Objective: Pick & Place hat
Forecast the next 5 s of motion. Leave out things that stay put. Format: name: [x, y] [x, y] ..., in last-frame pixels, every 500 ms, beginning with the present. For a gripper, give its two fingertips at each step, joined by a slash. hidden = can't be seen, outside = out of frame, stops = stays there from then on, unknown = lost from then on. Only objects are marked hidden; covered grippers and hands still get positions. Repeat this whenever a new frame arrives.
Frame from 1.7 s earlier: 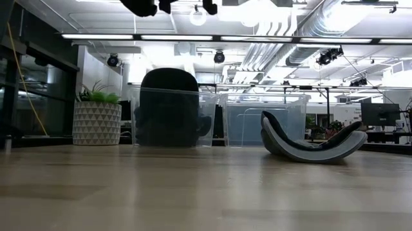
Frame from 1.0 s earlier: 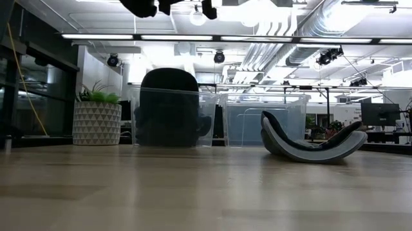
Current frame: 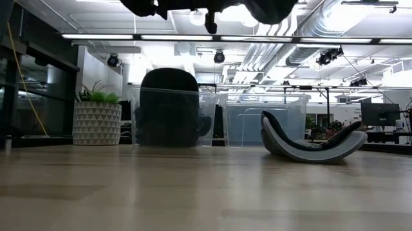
black baseball cap: [268, 3] [260, 15] [252, 23] [248, 26] [247, 29] [248, 31] [252, 34] [263, 46] [264, 55] [265, 65] [265, 77]
robot's left gripper: outside [249, 3]/[249, 3] [232, 18]/[232, 18] [231, 18]/[231, 18] [232, 20]/[232, 20] [232, 21]/[232, 21] [229, 22]/[234, 19] [211, 28]/[216, 25] [205, 30]/[208, 24] [198, 30]/[202, 22] [174, 14]/[177, 4]
robot's right gripper: outside outside outside outside [240, 1]/[243, 4] [242, 3]/[242, 3] [248, 12]/[248, 12] [257, 33]/[257, 33] [260, 50]/[260, 50] [262, 52]/[262, 52] [262, 60]/[262, 60]

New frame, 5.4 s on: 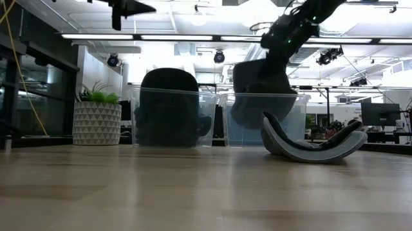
black baseball cap: [264, 94] [263, 105] [261, 116] [261, 123] stops
robot's left gripper: [157, 7]/outside outside [134, 0]/outside [133, 1]/outside [138, 7]/outside [157, 18]/[156, 1] [189, 8]/outside [229, 36]/[237, 15] [262, 90]/[274, 73] [248, 104]/[262, 93] [246, 123]/[260, 113]
robot's right gripper: [258, 76]/[258, 76] [256, 88]/[257, 89] [261, 83]/[263, 85] [270, 43]/[272, 46] [286, 20]/[288, 25] [300, 16]/[300, 21] [309, 38]/[309, 45] [331, 45]/[331, 54] [332, 45]/[333, 54] [332, 43]/[333, 52] [331, 42]/[332, 51]

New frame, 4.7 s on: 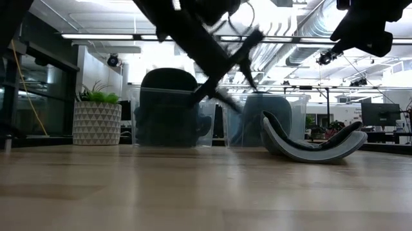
gray baseball cap: [313, 140] [316, 140] [326, 139] [324, 140] [324, 140] [324, 140] [327, 139] [330, 140] [333, 140] [330, 140] [327, 140]
robot's left gripper: [248, 112]/[262, 101] [254, 126]/[268, 116] [274, 125]/[288, 114] [277, 127]/[291, 116] [278, 135]/[292, 124] [279, 138]/[294, 127] [285, 131]/[297, 122] [286, 129]/[293, 125] [285, 131]/[285, 131] [276, 140]/[276, 140] [267, 146]/[267, 146]
robot's right gripper: [331, 42]/[332, 51] [330, 42]/[331, 51] [329, 42]/[331, 51] [327, 45]/[329, 54] [324, 42]/[326, 51] [321, 41]/[323, 50] [317, 40]/[320, 49] [317, 39]/[319, 48] [321, 37]/[322, 47] outside/[303, 10] [303, 3]/[302, 15]

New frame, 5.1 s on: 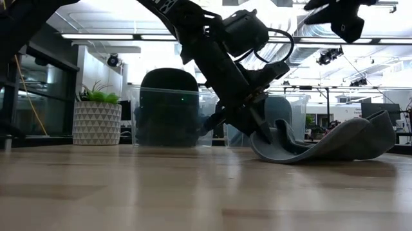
gray baseball cap: [326, 140] [337, 141] [341, 141] [341, 141] [341, 141] [341, 141] [341, 141] [328, 141] [335, 142] [345, 142] [340, 135]
robot's left gripper: [267, 146]/[267, 146] [274, 142]/[275, 142] [285, 135]/[301, 120] [283, 137]/[300, 121] [280, 140]/[297, 124] [280, 140]/[297, 124] [280, 139]/[298, 123] [280, 139]/[298, 122] [275, 143]/[293, 127] [277, 140]/[294, 123] [282, 135]/[282, 135]
robot's right gripper: [304, 11]/[304, 23] [307, 19]/[307, 30] [320, 38]/[321, 47] [383, 77]/[380, 86] outside outside outside [380, 128]/[380, 128] [342, 124]/[342, 124] [322, 122]/[322, 122] [329, 122]/[329, 122]

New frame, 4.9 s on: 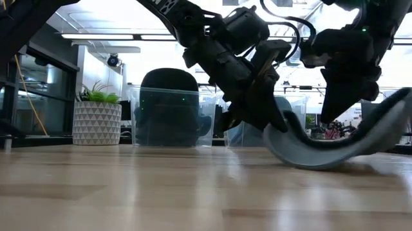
gray baseball cap: [340, 135] [341, 138] [340, 138] [341, 133] [341, 132] [341, 132] [341, 132] [343, 137] [342, 136] [339, 122] [318, 86]
robot's left gripper: [283, 134]/[284, 133] [277, 137]/[277, 137] [272, 136]/[272, 136] [282, 109]/[282, 109] [283, 107]/[283, 107] [283, 107]/[283, 107] [286, 104]/[286, 104] [288, 100]/[288, 100] [288, 101]/[288, 101] [254, 101]/[254, 101] [229, 74]/[229, 74]
robot's right gripper: [324, 122]/[324, 122] [317, 1]/[317, 1] outside [321, 46]/[318, 48] [311, 73]/[301, 77] [305, 95]/[296, 96] [311, 103]/[298, 106] [316, 122]/[309, 122] [315, 123]/[314, 123] [320, 103]/[320, 103] [319, 66]/[319, 66]

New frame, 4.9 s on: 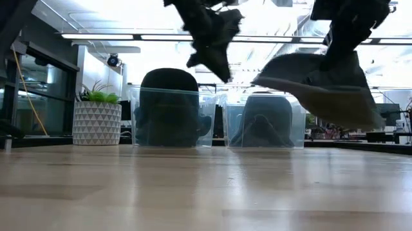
gray baseball cap: [324, 90] [295, 70] [272, 62] [265, 73] [259, 86] [257, 86] [259, 83] [256, 101] [258, 110] [259, 116] [259, 116]
robot's left gripper: [229, 80]/[229, 80] [213, 64]/[213, 64] [207, 17]/[207, 17] outside outside outside outside outside outside outside [137, 12]/[137, 12]
robot's right gripper: [322, 72]/[321, 72] [292, 42]/[292, 42] [283, 48]/[283, 49] [273, 63]/[274, 63] [268, 81]/[268, 81] [264, 62]/[265, 62] [267, 68]/[267, 68] [266, 88]/[267, 88] [270, 98]/[274, 98] [278, 78]/[286, 81] [285, 36]/[289, 41]

